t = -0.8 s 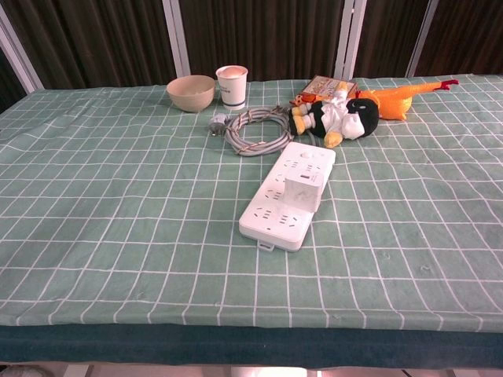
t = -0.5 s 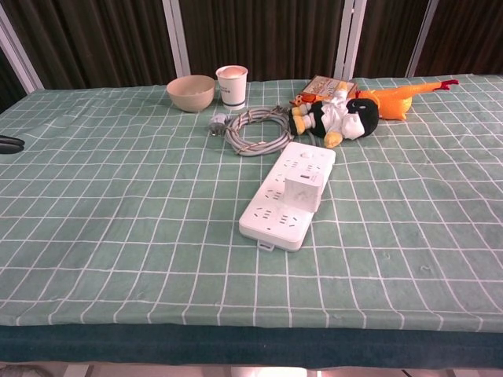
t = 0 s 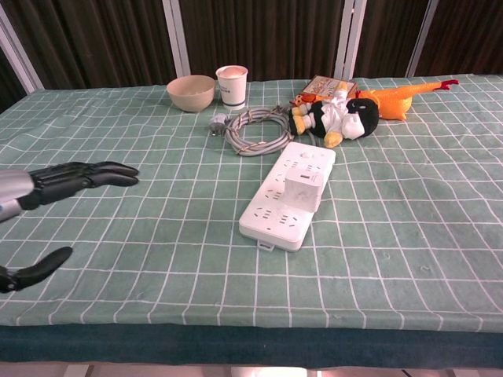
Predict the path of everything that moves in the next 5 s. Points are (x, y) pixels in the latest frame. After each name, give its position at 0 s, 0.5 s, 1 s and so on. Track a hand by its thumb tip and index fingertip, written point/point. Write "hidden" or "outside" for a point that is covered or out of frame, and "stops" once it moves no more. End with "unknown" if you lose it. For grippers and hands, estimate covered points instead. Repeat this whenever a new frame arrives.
left robot hand: (72, 250)/(138, 181) (211, 248)/(269, 202) (235, 248)/(285, 209) (241, 254)/(290, 217) (244, 260)/(293, 225) (244, 264)/(294, 230) (244, 265)/(294, 231) (244, 266)/(294, 232) (244, 267)/(294, 234) (247, 270)/(296, 237) (248, 270)/(298, 237)
right robot hand: outside (417, 196)/(346, 101) (367, 213)/(293, 136) (342, 220)/(268, 155) (327, 222)/(256, 167) (322, 219)/(268, 178) (319, 214)/(282, 187) (317, 211)/(285, 188) (316, 211)/(285, 189) (319, 211)/(286, 187) (318, 206)/(282, 179)

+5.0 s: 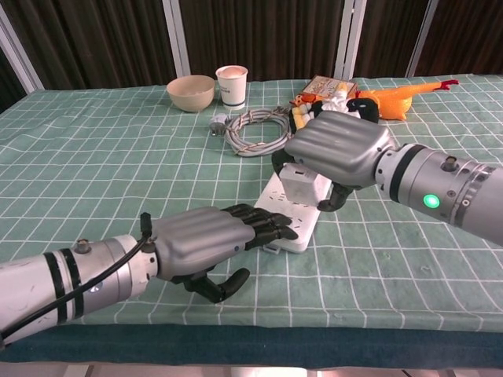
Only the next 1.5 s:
white charger block: (305, 183) (318, 153) (445, 158) (450, 219)
left robot hand: (248, 270)/(298, 237) (248, 254)/(300, 218) (226, 214)/(277, 167) (204, 218)/(251, 167)
right robot hand: (317, 206)/(282, 178) (328, 182)/(297, 149) (461, 178)/(418, 152) (494, 216)/(404, 173)

